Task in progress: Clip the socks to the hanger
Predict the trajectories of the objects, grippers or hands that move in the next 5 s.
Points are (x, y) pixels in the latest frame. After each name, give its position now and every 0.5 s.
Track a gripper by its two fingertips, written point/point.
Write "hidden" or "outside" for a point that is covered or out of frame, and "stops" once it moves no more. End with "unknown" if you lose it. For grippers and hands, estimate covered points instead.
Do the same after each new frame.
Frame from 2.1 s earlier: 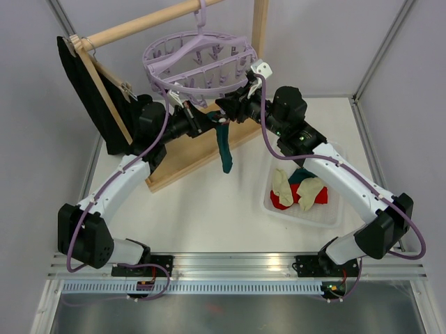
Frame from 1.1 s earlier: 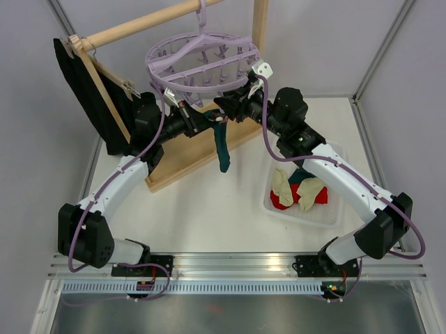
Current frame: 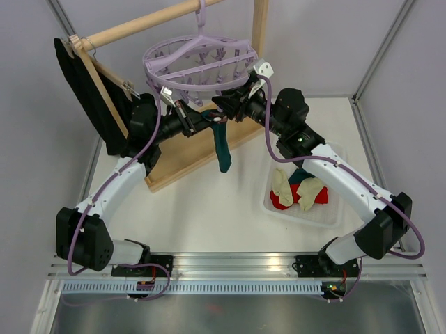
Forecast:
purple round clip hanger: (200, 62) (199, 62) (199, 62) (199, 59) (201, 58) (202, 58) (207, 55) stops
green reindeer sock: (221, 138) (220, 138) (219, 138) (218, 137) (214, 134) (213, 132) (221, 134) (222, 122) (227, 129) (224, 130) (221, 130)
black garment on wooden hanger: (109, 104) (109, 104) (109, 104) (109, 104) (111, 104) (115, 104) (120, 103) stops
robot's left gripper: (217, 119)/(217, 119) (217, 117)/(217, 117) (217, 118)/(217, 118) (215, 121)/(218, 119) (206, 129)/(211, 127) (192, 144)/(200, 143) (186, 149)/(195, 148) stops
robot's right gripper: (214, 97)/(218, 93) (213, 98)/(217, 94) (213, 100)/(218, 95) (215, 99)/(223, 93) (229, 102)/(247, 95) (290, 138)/(309, 144) (294, 165)/(307, 169) (294, 167)/(307, 174) (299, 169)/(311, 178) (304, 167)/(309, 172) (304, 164)/(304, 164)

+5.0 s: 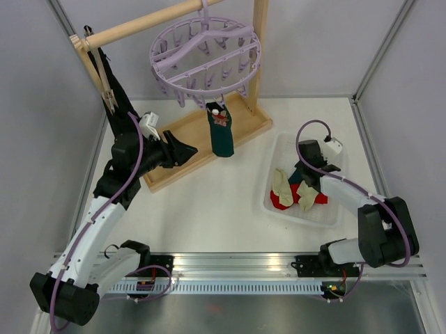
green reindeer sock: (220, 130) (223, 126) (228, 128) (226, 129) (222, 130) (226, 128) (230, 126) (229, 126) (225, 128) (230, 126) (225, 128)
green reindeer sock: (300, 175) (297, 162) (288, 152) (280, 152) (273, 153) (269, 153) (265, 153) (261, 154) (258, 156) (250, 155) (236, 153)
robot's left gripper: (186, 150)/(196, 149) (199, 145)/(208, 148) (227, 136)/(235, 143) (244, 128)/(254, 139) (241, 127)/(253, 141) (233, 130)/(245, 149) (239, 127)/(252, 145) (239, 123)/(252, 140) (238, 123)/(250, 138) (238, 123)/(247, 135) (238, 130)/(238, 131)
robot's right gripper: (305, 165)/(305, 165) (297, 148)/(297, 148) (288, 133)/(288, 133) (276, 136)/(276, 136) (271, 137)/(271, 137) (269, 137)/(269, 137) (265, 137)/(265, 137) (258, 139)/(258, 139) (255, 140)/(255, 140) (254, 141)/(254, 141) (251, 142)/(251, 142)

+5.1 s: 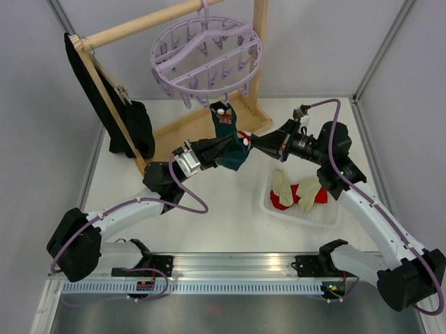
green reindeer sock: (235, 152) (236, 152) (217, 161) (199, 170) (195, 172) (196, 173) (197, 173) (197, 173) (197, 173) (199, 173) (205, 171)
robot's left gripper: (238, 132)/(238, 132) (237, 135)/(237, 135) (214, 142)/(214, 142) (195, 149)/(195, 149) (193, 150)/(193, 150) (194, 151)/(194, 151) (196, 152)/(196, 152) (197, 153)/(197, 153) (197, 153)/(197, 153) (198, 154)/(198, 154) (208, 150)/(208, 150)
robot's right gripper: (251, 141)/(251, 141) (253, 132)/(254, 134) (259, 123)/(267, 128) (247, 109)/(263, 106) (247, 98)/(263, 90) (239, 100)/(253, 90) (238, 92)/(252, 82) (233, 91)/(247, 82) (236, 83)/(248, 76) (234, 90)/(242, 85) (228, 92)/(235, 89)

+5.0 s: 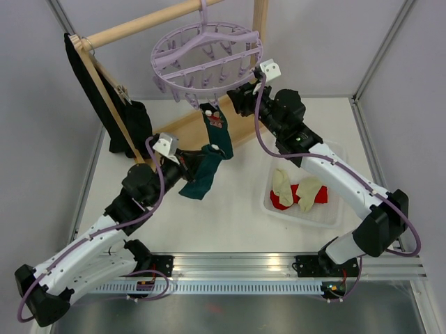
green reindeer sock: (203, 173) (222, 153) (222, 139) (226, 140) (229, 140) (230, 140) (232, 140) (233, 140) (232, 140) stops
robot's left gripper: (206, 151)/(206, 151) (225, 129)/(225, 129) (222, 117)/(222, 117) (227, 116)/(227, 116) (231, 119)/(231, 119) (232, 118)/(232, 118) (233, 117)/(233, 117) (233, 115)/(233, 115) stops
robot's right gripper: (229, 91)/(236, 87) (226, 95)/(233, 93) (227, 96)/(233, 94) (226, 96)/(232, 94) (225, 95)/(231, 93) (225, 94)/(231, 92) (225, 94)/(231, 92) (225, 95)/(231, 93) (224, 95)/(230, 93) (224, 96)/(230, 93) (220, 98)/(234, 93)

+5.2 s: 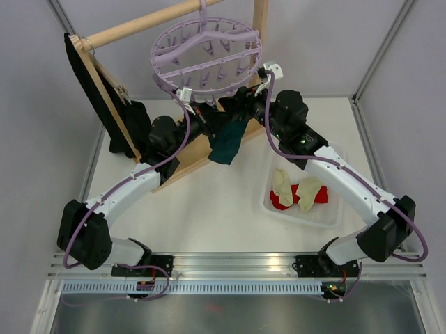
green reindeer sock: (213, 129) (210, 130) (206, 130) (201, 126) (202, 128) (203, 128) stops
green reindeer sock: (229, 139) (226, 137) (220, 138) (220, 130) (223, 129) stops
cream sock: (282, 187) (282, 187) (282, 187) (282, 187) (282, 187) (282, 187) (283, 187) (283, 187) (287, 180) (294, 159) (286, 155)
robot's left gripper: (232, 113)/(232, 113) (228, 114)/(233, 115) (217, 116)/(225, 118) (205, 122)/(216, 124) (195, 125)/(207, 126) (195, 133)/(207, 134) (195, 138)/(206, 140) (196, 139)/(207, 142) (203, 143)/(213, 147) (226, 144)/(234, 149) (255, 132)/(260, 139)
robot's right gripper: (220, 99)/(236, 93) (227, 102)/(247, 96) (262, 119)/(287, 118) (274, 143)/(300, 144) (281, 152)/(306, 155) (287, 167)/(300, 170) (281, 170)/(292, 173) (283, 172)/(288, 173) (290, 165)/(290, 165) (300, 139)/(300, 139) (289, 135)/(289, 135)

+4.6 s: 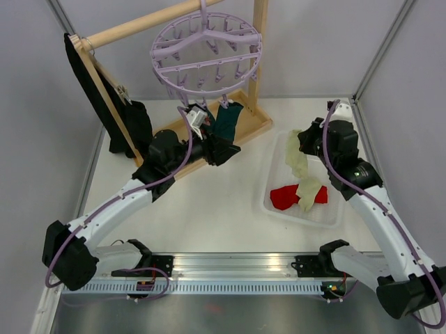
green reindeer sock: (205, 127) (206, 128) (206, 128) (206, 128) (207, 128) (207, 129) (204, 126) (197, 121) (191, 121) (183, 121) (185, 120)
green reindeer sock: (226, 129) (226, 129) (226, 129) (226, 129) (226, 129) (226, 129) (225, 128) (220, 125) (208, 128) (196, 128) (195, 127)
cream sock: (296, 154) (283, 155) (272, 155) (272, 151) (259, 145) (240, 138) (218, 127) (206, 115) (194, 112) (180, 111) (180, 109)
black garment on wooden hanger: (114, 106) (114, 106) (114, 106) (114, 106) (114, 106) (114, 106) (114, 106) (114, 106) (114, 106) (119, 103) (122, 99)
robot's left gripper: (233, 142)/(240, 147) (259, 132)/(264, 139) (262, 132)/(268, 138) (263, 132)/(267, 137) (264, 134)/(264, 134) (251, 133)/(251, 133) (216, 117)/(216, 117) (202, 99)/(202, 99) (188, 95)/(188, 95) (174, 93)/(174, 93) (170, 91)/(170, 91)
robot's right gripper: (300, 135)/(300, 135) (286, 135)/(286, 135) (273, 134)/(273, 134) (271, 130)/(271, 130) (269, 130)/(269, 130) (261, 121)/(278, 118) (251, 98)/(267, 92) (256, 89)/(274, 82) (261, 87)/(279, 80) (249, 89)/(265, 79) (242, 94)/(255, 83)

